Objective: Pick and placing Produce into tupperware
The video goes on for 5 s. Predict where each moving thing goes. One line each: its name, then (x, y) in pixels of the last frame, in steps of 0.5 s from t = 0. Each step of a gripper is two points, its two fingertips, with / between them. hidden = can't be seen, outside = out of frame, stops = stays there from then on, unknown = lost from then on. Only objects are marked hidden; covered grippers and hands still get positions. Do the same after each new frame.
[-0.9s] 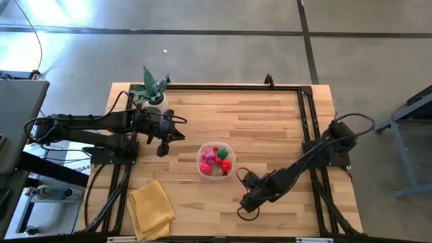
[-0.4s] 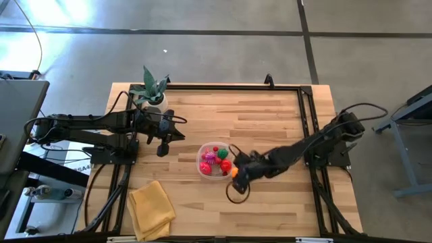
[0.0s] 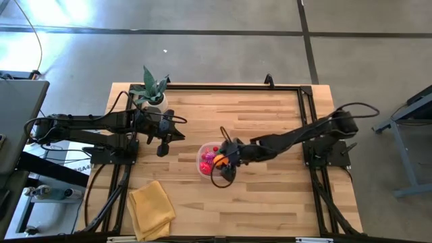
orange toy fruit: (221, 161) (217, 167) (216, 168) stops
robot's right gripper: (217, 166)/(221, 157) (213, 173)/(216, 163) (213, 174)/(215, 164) (213, 175)/(215, 164) (211, 175)/(213, 162) (233, 152)/(235, 143) (259, 147)/(262, 141) (260, 153)/(260, 148) (269, 132)/(269, 132) (281, 128)/(281, 127) (289, 128)/(289, 128)

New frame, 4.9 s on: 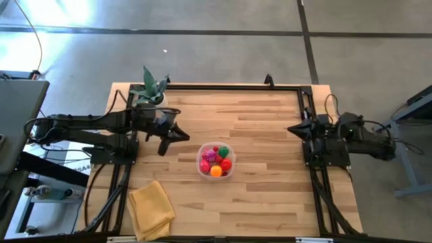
robot's left gripper: (189, 138)/(189, 139) (169, 128)/(168, 130) (153, 124)/(153, 126) (157, 130)/(156, 131) (167, 136)/(167, 138) (171, 139)/(171, 140) stops
robot's right gripper: (287, 128)/(287, 128) (289, 127)/(289, 127) (288, 127)/(288, 127) (280, 131)/(280, 131) (275, 136)/(275, 136) (271, 137)/(271, 137) stops

